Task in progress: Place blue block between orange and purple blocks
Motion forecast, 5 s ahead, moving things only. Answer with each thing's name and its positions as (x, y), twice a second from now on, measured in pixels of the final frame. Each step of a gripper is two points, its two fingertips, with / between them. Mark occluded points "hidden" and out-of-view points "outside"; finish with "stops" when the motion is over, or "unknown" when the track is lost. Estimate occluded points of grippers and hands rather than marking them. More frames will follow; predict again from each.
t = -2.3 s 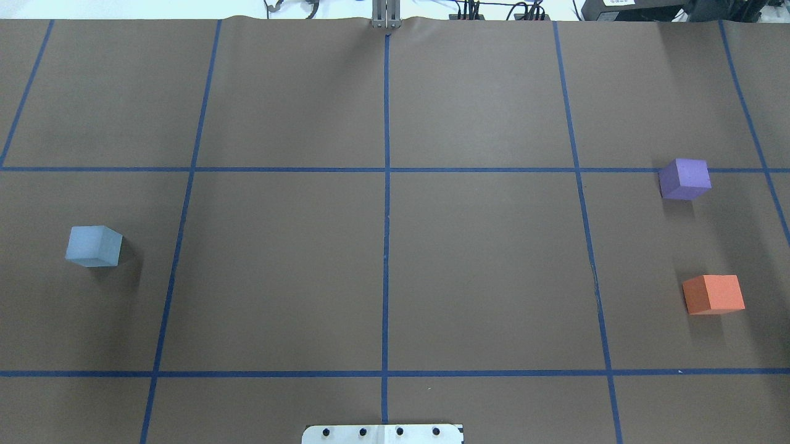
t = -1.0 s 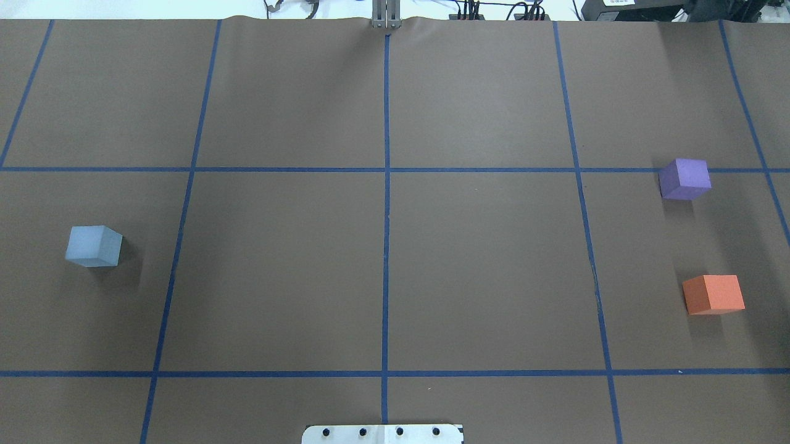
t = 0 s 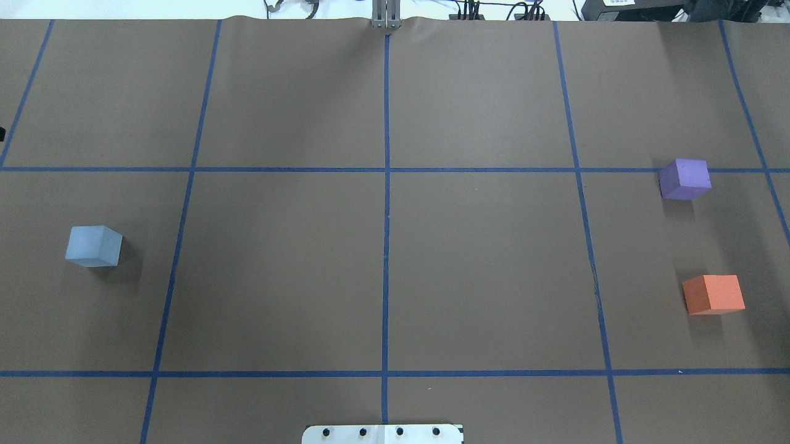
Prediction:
light blue block: (94, 245) (94, 245) (94, 246) (92, 246) (90, 247) (127, 233) (192, 207) (320, 198) (381, 212) (390, 223) (389, 226)
robot's left gripper: outside/(43, 160) (43, 205)/(91, 203) (59, 229)/(107, 230) (63, 242)/(110, 244) (70, 245)/(104, 246) (85, 244)/(114, 245) (157, 203)/(189, 202) (306, 194)/(336, 191) (370, 209)/(397, 208) (373, 222)/(399, 223) (370, 222)/(396, 223)

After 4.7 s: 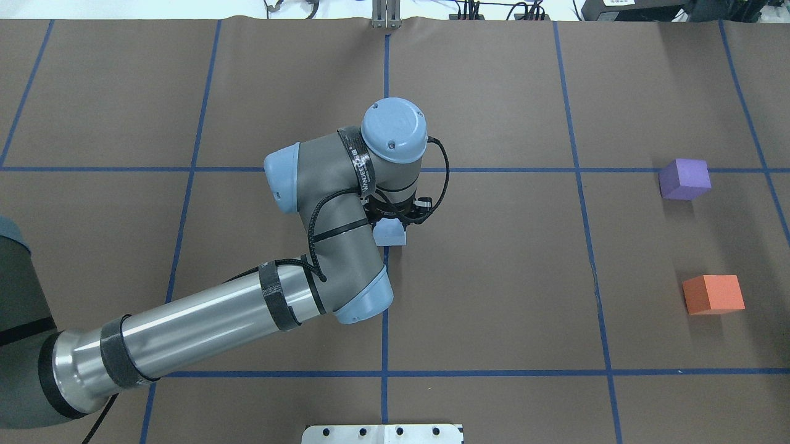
light blue block: (389, 226) (389, 226) (389, 226) (389, 226) (389, 226) (389, 226) (389, 226) (389, 226) (389, 226) (389, 226) (421, 204)
robot's left gripper: (372, 223)/(397, 223) (366, 221)/(400, 222) (362, 207)/(410, 207) (297, 181)/(352, 181) (168, 172)/(226, 177) (50, 155)/(110, 168) outside/(39, 161) outside/(34, 160) outside/(33, 161) outside/(33, 160) outside/(15, 147)
robot's right gripper: outside outside outside (757, 113)/outside (550, 107)/(603, 116) (406, 180)/(461, 182) (366, 219)/(416, 217) (369, 226)/(416, 223) (367, 227)/(412, 224) (373, 227)/(406, 226) (396, 204)/(425, 203)

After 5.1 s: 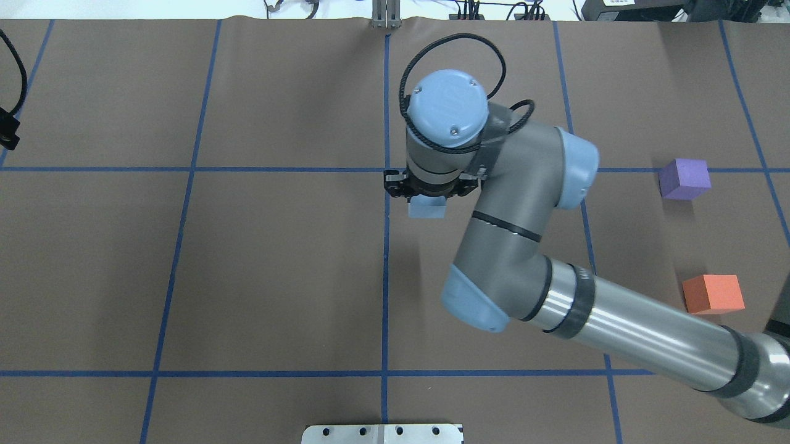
light blue block: (427, 200) (510, 177) (612, 159) (711, 185) (707, 202) (701, 219) (697, 229) stops
robot's left gripper: outside/(6, 145) outside outside outside outside outside outside outside outside outside outside
robot's right gripper: (412, 198)/(442, 197) (532, 164)/(562, 161) (648, 162)/(677, 158) (695, 187)/(722, 184) (700, 208)/(727, 205) (683, 228)/(709, 226) (679, 235)/(705, 233) (680, 236)/(709, 233) (676, 229)/(721, 225) (715, 192)/(760, 191) (788, 168)/outside

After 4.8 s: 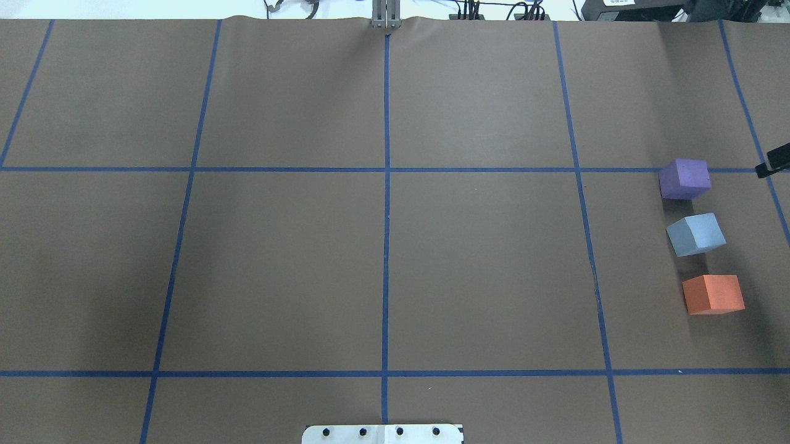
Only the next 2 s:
robot's right gripper: (757, 175)/outside outside outside outside outside

